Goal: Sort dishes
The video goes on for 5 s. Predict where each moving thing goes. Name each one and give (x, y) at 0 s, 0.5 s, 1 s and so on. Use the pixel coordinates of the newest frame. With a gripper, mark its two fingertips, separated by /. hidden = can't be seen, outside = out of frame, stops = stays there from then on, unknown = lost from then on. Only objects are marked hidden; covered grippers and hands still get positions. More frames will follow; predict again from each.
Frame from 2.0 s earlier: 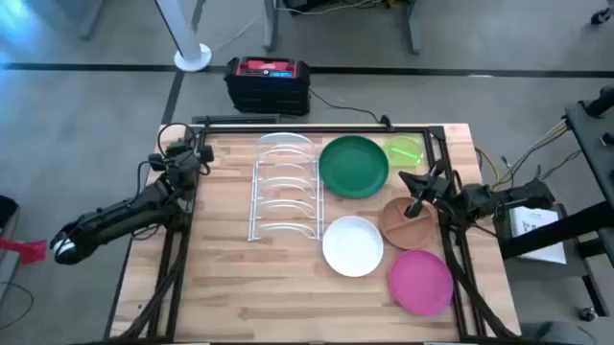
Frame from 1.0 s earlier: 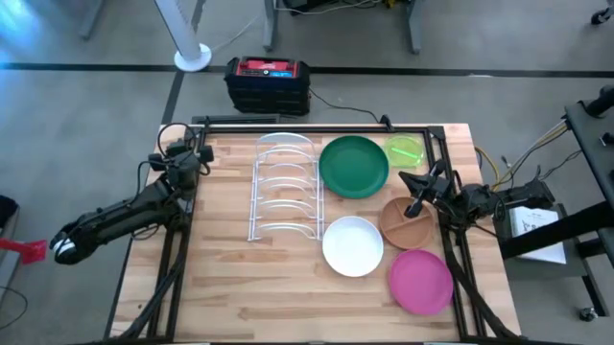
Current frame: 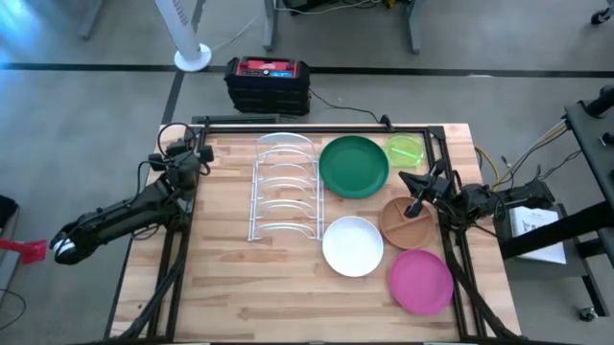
robot's left gripper: (181, 140)/(181, 140) (181, 140)/(181, 140) (199, 135)/(199, 135) (239, 137)/(239, 137) (243, 113)/(243, 113) (251, 106)/(251, 106) (258, 115)/(258, 115) (250, 127)/(250, 127) (247, 128)/(247, 128) (236, 128)/(236, 128) (229, 129)/(229, 129)
robot's right gripper: (399, 173)/(399, 173) (399, 173)/(399, 173) (405, 167)/(405, 167) (405, 167)/(405, 167) (407, 162)/(407, 162) (403, 155)/(405, 154) (389, 144)/(397, 140) (380, 135)/(389, 130) (366, 134)/(376, 126) (366, 137)/(375, 129) (365, 142)/(373, 134)

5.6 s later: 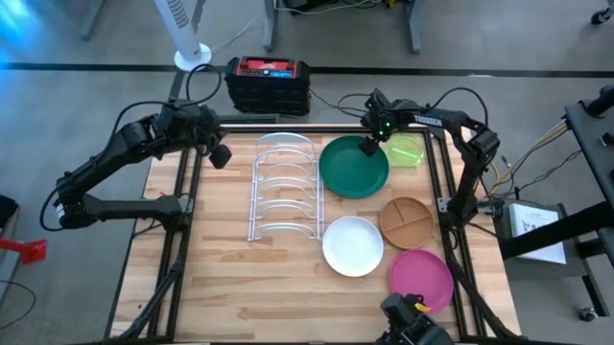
dark green plate: (353, 167) (353, 167) (352, 166) (352, 154) (354, 131) (341, 117) (327, 116) (312, 116) (304, 125) (298, 134) (295, 142)
robot's left gripper: (229, 132)/(229, 132) (229, 132)/(229, 132) (229, 132)/(229, 132) (230, 132)/(230, 132) (233, 124)/(233, 124) (240, 112)/(240, 112) (252, 116)/(252, 116) (238, 103)/(238, 103) (234, 104)/(234, 104) (235, 104)/(235, 104) (240, 105)/(240, 105)
robot's right gripper: (365, 148)/(373, 140) (366, 150)/(371, 145) (367, 146)/(368, 145) (371, 130)/(371, 130) (382, 105)/(382, 105) (376, 96)/(376, 96) (368, 100)/(368, 100) (353, 106)/(353, 106) (344, 114)/(344, 114) (336, 123)/(336, 123) (331, 129)/(331, 129)

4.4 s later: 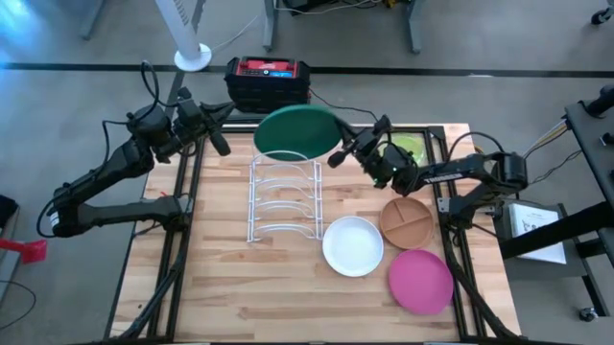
dark green plate: (298, 132) (296, 141) (295, 147) (294, 150) (294, 154) (296, 157) (296, 157) (296, 157) (275, 159) stops
robot's left gripper: (235, 104)/(235, 104) (239, 105)/(239, 105) (241, 106)/(241, 106) (244, 107)/(244, 107) (245, 107)/(245, 107) (245, 107)/(245, 107) (245, 107)/(245, 107) (245, 109)/(245, 109) (245, 109)/(245, 109) (246, 115)/(246, 115) (249, 124)/(249, 124)
robot's right gripper: (337, 121)/(337, 121) (332, 128)/(332, 128) (328, 134)/(328, 134) (326, 137)/(326, 137) (325, 141)/(325, 141) (325, 143)/(325, 142) (323, 144)/(327, 140) (322, 146)/(330, 138) (320, 152)/(328, 143) (321, 153)/(330, 143) (357, 155)/(367, 147)

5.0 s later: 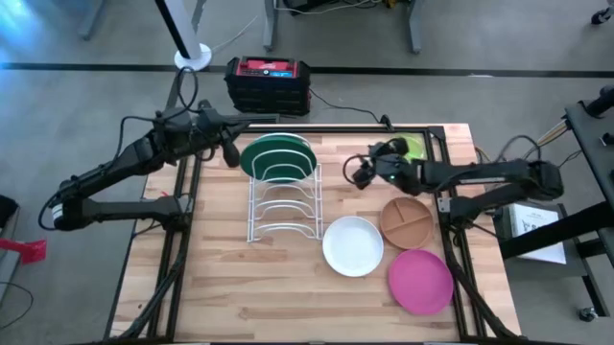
white plate: (352, 246) (352, 246) (352, 246) (352, 247) (352, 247) (353, 247) (354, 245) (350, 242) (350, 225) (341, 193) (324, 168)
robot's left gripper: (249, 124)/(249, 124) (261, 146)/(261, 146) (267, 159)/(267, 159) (266, 159)/(266, 159) (267, 160)/(267, 160) (270, 162)/(270, 162) (270, 162)/(270, 162) (270, 161)/(270, 161) (269, 159)/(269, 159) (268, 148)/(268, 148) (262, 133)/(262, 133)
robot's right gripper: (357, 155)/(367, 147) (376, 181)/(383, 173) (368, 207)/(373, 199) (360, 217)/(363, 208) (359, 219)/(362, 211) (358, 226)/(361, 218) (358, 223)/(360, 218) (356, 219)/(356, 219) (359, 195)/(359, 195) (364, 162)/(364, 162) (345, 143)/(345, 143)

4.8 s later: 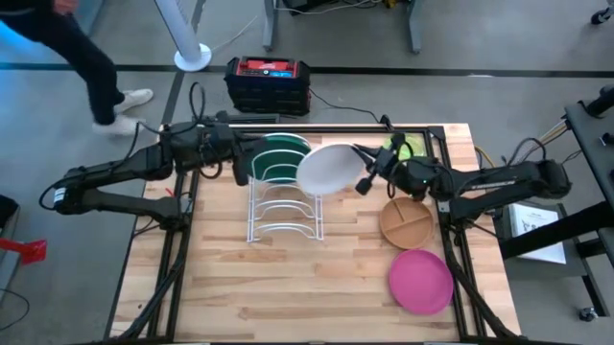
white plate: (331, 170) (314, 166) (297, 163) (284, 162) (285, 170) (286, 177) (285, 181) (282, 184) stops
robot's left gripper: (266, 139)/(266, 139) (256, 128)/(256, 128) (255, 128)/(255, 128) (249, 128)/(249, 128) (251, 130)/(251, 130) (252, 130)/(252, 130) (252, 130)/(252, 130) (252, 131)/(252, 131) (253, 135)/(253, 135) (259, 143)/(259, 143) (268, 149)/(268, 149)
robot's right gripper: (353, 147)/(353, 147) (338, 137)/(338, 137) (316, 138)/(316, 138) (307, 145)/(307, 145) (304, 152)/(304, 152) (302, 161)/(302, 160) (300, 163)/(303, 158) (297, 161)/(302, 152) (312, 168)/(317, 159) (358, 179)/(364, 169) (384, 188)/(393, 179)

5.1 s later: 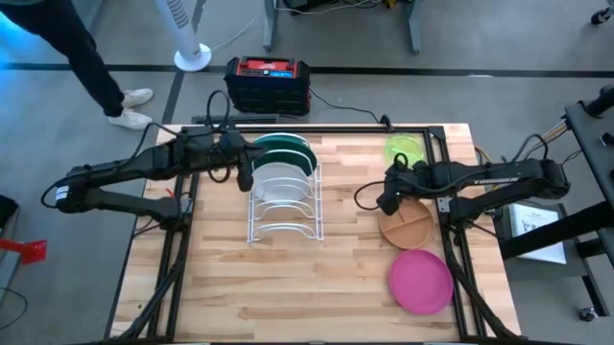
brown divided plate: (407, 223) (407, 223) (407, 223) (402, 218) (389, 206) (377, 193) (356, 186) (328, 183) (300, 181) (290, 185) (286, 191)
robot's right gripper: (386, 192)/(395, 183) (398, 201)/(407, 192) (403, 200)/(412, 192) (405, 206)/(413, 198) (407, 200)/(408, 199) (397, 183)/(397, 183) (376, 151)/(376, 151) (348, 150)/(348, 150) (324, 159)/(324, 159) (314, 169)/(314, 169) (310, 175)/(310, 175)

